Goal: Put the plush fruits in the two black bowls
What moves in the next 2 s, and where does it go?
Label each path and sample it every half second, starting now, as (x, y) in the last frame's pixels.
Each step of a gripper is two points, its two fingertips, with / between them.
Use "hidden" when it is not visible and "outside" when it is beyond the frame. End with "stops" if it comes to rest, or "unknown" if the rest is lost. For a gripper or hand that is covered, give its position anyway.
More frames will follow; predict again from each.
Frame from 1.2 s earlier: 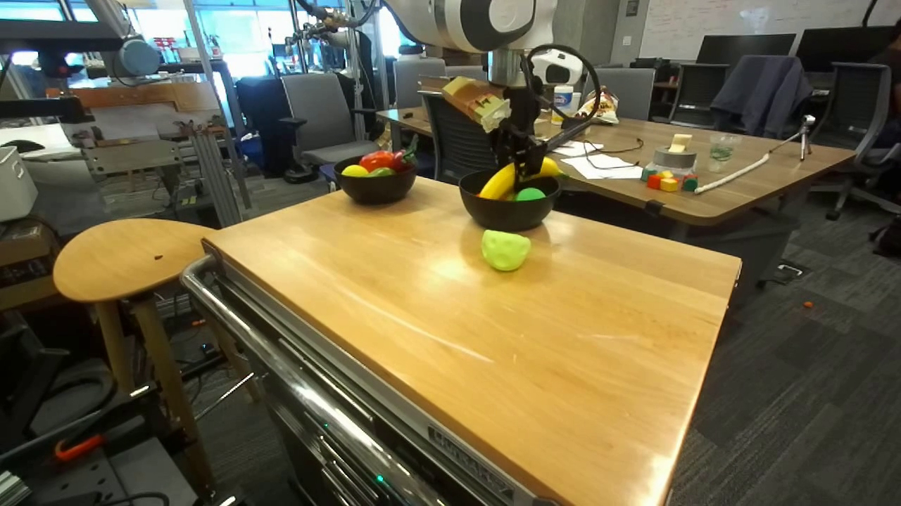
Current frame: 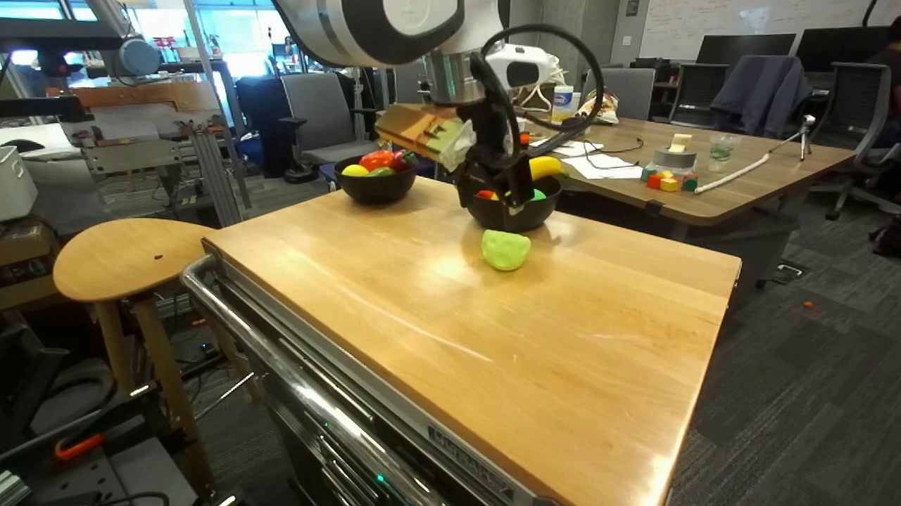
light green plush fruit: (505, 250) (503, 257) (503, 259) (506, 176) (508, 104)
gripper: (511, 228)/(468, 209) (498, 270)/(459, 242) (501, 270)/(475, 251) (513, 221)/(503, 216) (497, 101)/(491, 99)

